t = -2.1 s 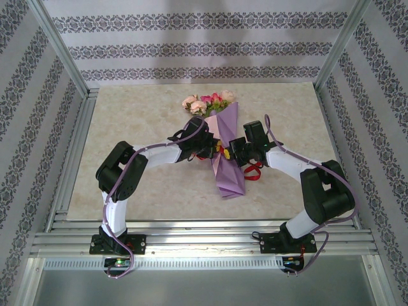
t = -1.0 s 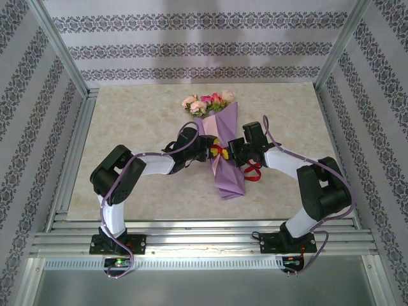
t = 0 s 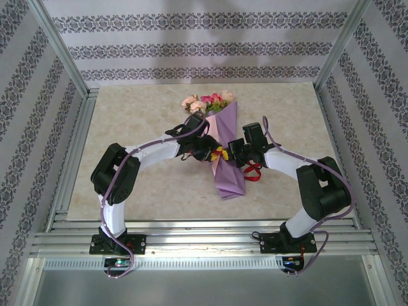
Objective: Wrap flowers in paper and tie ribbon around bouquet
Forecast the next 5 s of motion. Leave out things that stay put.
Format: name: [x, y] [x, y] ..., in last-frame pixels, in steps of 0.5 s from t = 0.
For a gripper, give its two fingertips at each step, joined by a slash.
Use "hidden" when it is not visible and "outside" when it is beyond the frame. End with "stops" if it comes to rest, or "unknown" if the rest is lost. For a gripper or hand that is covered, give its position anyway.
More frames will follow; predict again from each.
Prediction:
robot's left gripper: [216, 155]/[219, 150] [217, 153]/[217, 152] [214, 156]/[214, 156] [213, 157]/[213, 157] [213, 155]/[213, 155] stops
robot's right gripper: [223, 154]/[223, 154] [223, 154]/[223, 154] [222, 155]/[222, 155] [221, 148]/[221, 150] [219, 151]/[219, 155] [220, 150]/[220, 153] [219, 150]/[220, 154] [220, 148]/[220, 152] [220, 149]/[220, 150] [220, 142]/[220, 142] [226, 138]/[227, 139]

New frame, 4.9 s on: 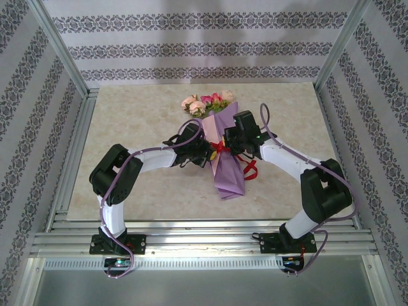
red ribbon: [231, 157] [231, 157] [231, 156] [231, 156] [231, 156] [231, 156] [231, 156] [229, 157] [229, 158] [227, 158] [221, 159]
robot's left gripper: [214, 153]/[214, 153] [213, 155]/[216, 148] [207, 154]/[209, 139] [209, 152]/[211, 136] [210, 150]/[212, 134] [205, 157]/[208, 141] [204, 153]/[205, 147] [200, 151]/[200, 151] [201, 150]/[201, 147] [199, 154]/[199, 154] [198, 157]/[198, 157]
robot's right gripper: [224, 140]/[224, 140] [234, 142]/[234, 142] [234, 141]/[234, 142] [235, 141]/[235, 141] [234, 141]/[235, 141] [234, 141]/[234, 141] [234, 141]/[234, 141] [235, 141]/[235, 141] [236, 139]/[236, 140] [241, 143]/[241, 144] [249, 142]/[249, 143]

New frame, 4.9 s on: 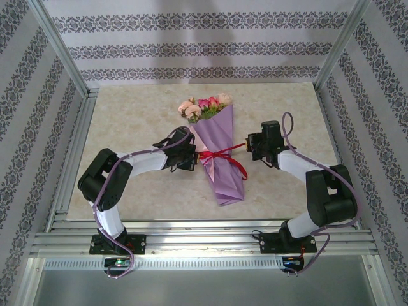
robot's left gripper: [197, 158]/[197, 158] [194, 159]/[194, 159] [194, 159]/[194, 158] [192, 162]/[194, 151] [190, 157]/[191, 152] [190, 157]/[190, 157] [188, 159]/[188, 159] [187, 160]/[187, 156] [144, 144]/[148, 123] [101, 165]/[124, 156] [108, 155]/[129, 148]
robot's right gripper: [247, 142]/[247, 143] [258, 149]/[258, 149] [238, 148]/[239, 157] [229, 146]/[230, 156] [229, 153]/[229, 153] [232, 151]/[232, 151] [237, 151]/[237, 151] [239, 150]/[239, 152] [283, 121]/[296, 139] [277, 154]/[298, 162] [270, 137]/[291, 140]

